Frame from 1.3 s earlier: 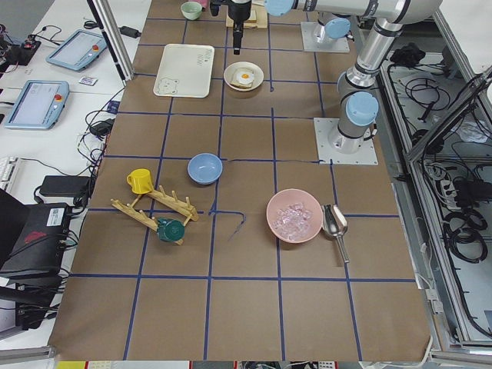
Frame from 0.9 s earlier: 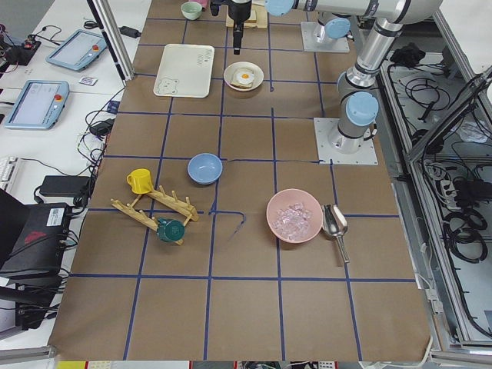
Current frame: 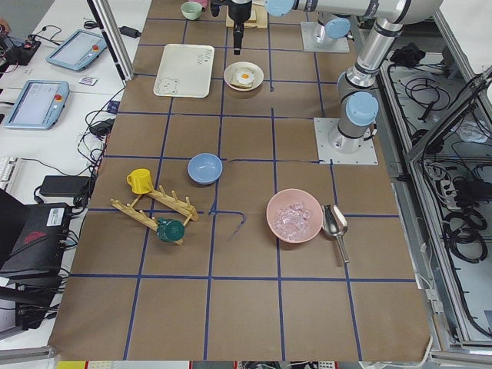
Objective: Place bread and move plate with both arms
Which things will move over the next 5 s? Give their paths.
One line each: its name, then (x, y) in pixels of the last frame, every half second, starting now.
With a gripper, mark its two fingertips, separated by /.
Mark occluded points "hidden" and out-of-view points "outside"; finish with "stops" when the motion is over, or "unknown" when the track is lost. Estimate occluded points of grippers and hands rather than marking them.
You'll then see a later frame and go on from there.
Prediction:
robot's right gripper: (245, 2)/outside (245, 2)/outside (245, 2)/outside (245, 2)/outside (245, 2)/outside (245, 2)/outside (243, 0)/outside (238, 6)/outside (236, 14)/(240, 7) (235, 20)/(240, 13) (235, 22)/(239, 17)

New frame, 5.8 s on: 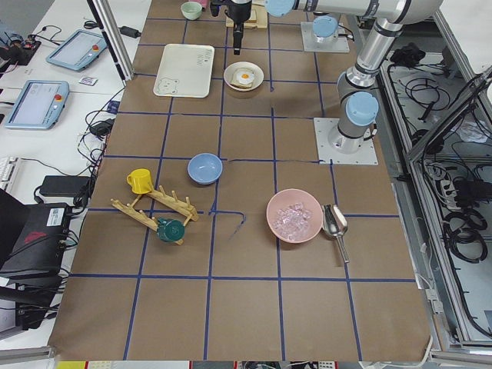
plain bread slice: (248, 15) (248, 15) (248, 15) (248, 12) (247, 7) hidden hidden (250, 56) (249, 62) (248, 68) (248, 71)
robot's right gripper: (236, 22)/(239, 16) (237, 21)/(239, 18) (238, 19)/(239, 19) (239, 15)/(239, 14) outside (233, 3)/(233, 3) (236, 29)/(236, 29) (241, 52)/(241, 52) (243, 59)/(243, 59) (240, 63)/(240, 62) (235, 66)/(237, 64)

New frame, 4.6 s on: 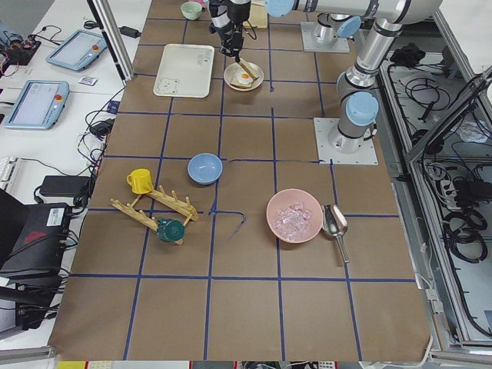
robot's left gripper: (236, 56)/(236, 40) (236, 56)/(236, 40) (236, 56)/(236, 40) (237, 57)/(238, 41) (247, 74)/(246, 59) (249, 93)/(248, 77) (243, 103)/(242, 87) (240, 101)/(238, 86) (240, 99)/(238, 86) (241, 98)/(240, 88) (241, 94)/(241, 93)
robot's right gripper: (239, 63)/(240, 63) (232, 66)/(237, 63) (221, 51)/(234, 41) (219, 24)/(226, 16) (231, 11)/(233, 2) outside outside stops

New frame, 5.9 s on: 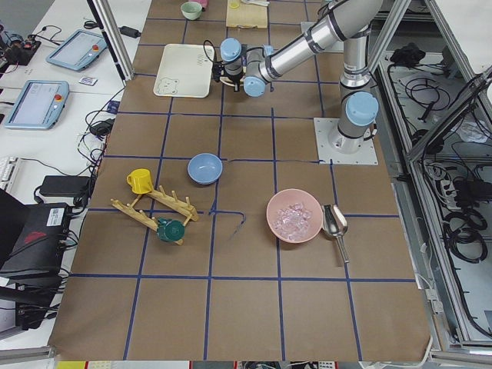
round cream plate: (239, 72) (223, 68) (206, 65) (192, 66) (187, 68) stops
robot's left gripper: (237, 87)/(237, 86) (227, 84)/(227, 83) (206, 78)/(206, 77) (190, 80)/(190, 79) (186, 82)/(186, 81) (188, 84)/(188, 83) (189, 84)/(188, 82) (190, 84)/(189, 70) (206, 63)/(204, 48) (229, 50)/(228, 34) (239, 47)/(238, 31)

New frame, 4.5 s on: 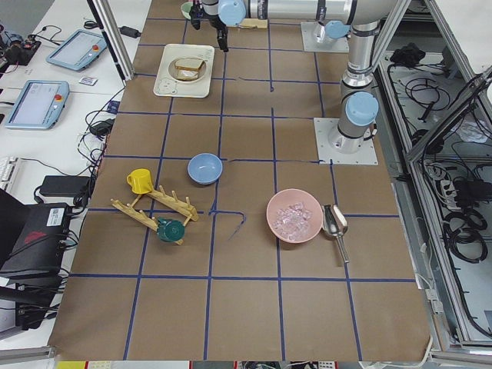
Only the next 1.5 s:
robot's left gripper: (227, 51)/(226, 35) (239, 47)/(238, 31) (228, 50)/(230, 35) (225, 50)/(226, 35)

